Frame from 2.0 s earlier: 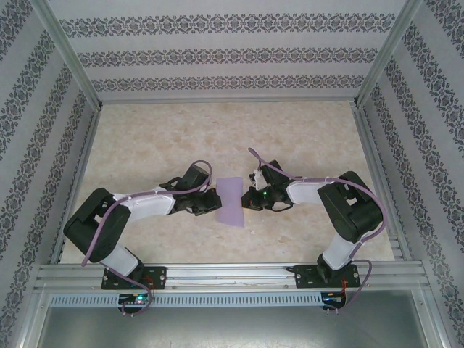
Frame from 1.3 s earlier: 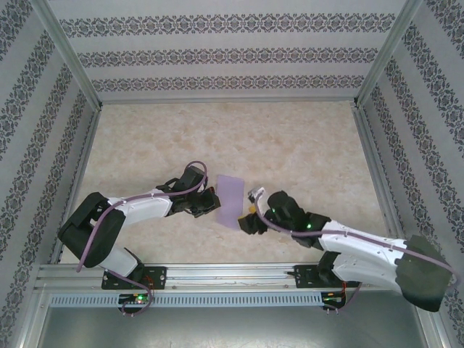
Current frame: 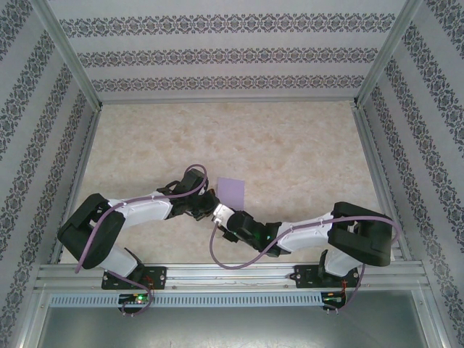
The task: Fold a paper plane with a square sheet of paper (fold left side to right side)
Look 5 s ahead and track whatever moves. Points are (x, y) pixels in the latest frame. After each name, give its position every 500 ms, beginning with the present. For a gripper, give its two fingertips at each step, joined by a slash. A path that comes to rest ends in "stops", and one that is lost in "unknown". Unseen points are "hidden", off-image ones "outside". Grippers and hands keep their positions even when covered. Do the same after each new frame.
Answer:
robot's left gripper: (220, 208)/(220, 208) (213, 203)/(219, 200) (217, 193)/(222, 191) (219, 193)/(224, 191) (223, 195)/(225, 194) stops
robot's right gripper: (221, 220)/(225, 214) (227, 220)/(227, 220) (226, 221)/(226, 221) (222, 218)/(222, 218) (221, 219)/(221, 219) (223, 214)/(223, 214) (229, 209)/(229, 209) stops

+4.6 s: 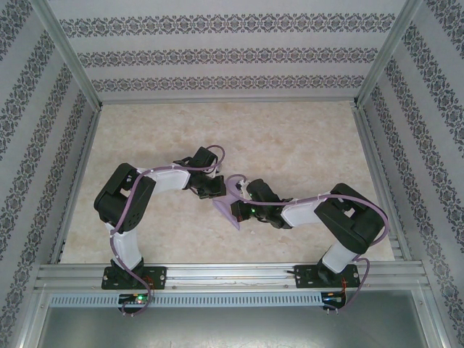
robot's left gripper: (223, 195)/(224, 194) (223, 195)/(224, 194) (223, 194)/(226, 193) (216, 183)/(217, 183) (218, 204)/(218, 204) (225, 207)/(225, 207) stops
robot's right gripper: (232, 208)/(232, 208) (232, 208)/(232, 208) (230, 207)/(230, 207) (230, 207)/(230, 207) (230, 207)/(230, 207) (230, 207)/(230, 207) (230, 207)/(230, 207) (230, 207)/(230, 207) (230, 206)/(232, 206) (235, 202)/(238, 202) (228, 221)/(228, 221)

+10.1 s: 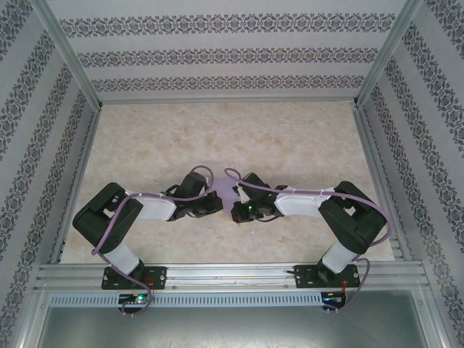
robot's left gripper: (222, 206)/(222, 206) (211, 198)/(211, 198) (204, 189)/(204, 189) (225, 202)/(225, 202) (224, 204)/(224, 204) (224, 205)/(224, 205) (224, 204)/(224, 204) (223, 204)/(223, 204) (223, 204)/(223, 204) (223, 204)/(224, 204) (205, 187)/(214, 184)
robot's right gripper: (235, 218)/(235, 218) (235, 218)/(235, 218) (236, 219)/(236, 219) (236, 219)/(236, 219) (235, 219)/(235, 219) (229, 212)/(229, 212) (227, 214)/(227, 214) (229, 216)/(229, 216) (237, 224)/(237, 224) (247, 218)/(250, 219) (239, 203)/(247, 202)

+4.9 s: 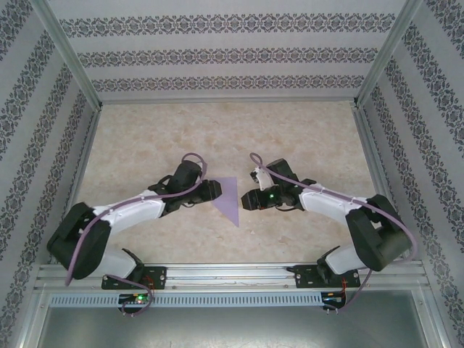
robot's left gripper: (213, 192)/(220, 190) (192, 192)/(202, 189) (190, 192)/(200, 189) (190, 191)/(201, 186) (205, 193)/(213, 188) (215, 187)/(215, 187) (216, 182)/(216, 182) (217, 182)/(217, 182) (217, 181)/(217, 181) (217, 182)/(218, 181) (194, 175)/(199, 171)
robot's right gripper: (242, 204)/(250, 203) (232, 203)/(240, 200) (230, 204)/(236, 202) (235, 198)/(235, 198) (237, 200)/(237, 200) (237, 200)/(242, 199) (236, 207)/(245, 201) (230, 214)/(241, 206) (229, 214)/(238, 207) (235, 209)/(236, 208) (234, 210)/(234, 210)

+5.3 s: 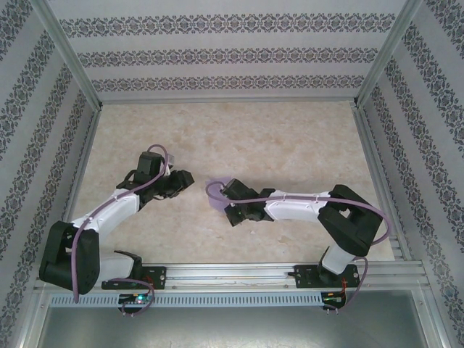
robot's left gripper: (188, 184)/(194, 181) (189, 195)/(194, 192) (201, 200)/(206, 197) (212, 196)/(219, 192) stops
robot's right gripper: (232, 212)/(232, 212) (230, 213)/(230, 213) (228, 213)/(228, 213) (227, 214)/(227, 214) (227, 214)/(227, 214) (227, 213)/(228, 213) (230, 201)/(235, 201) (225, 202)/(229, 203) (229, 203)/(229, 203) stops

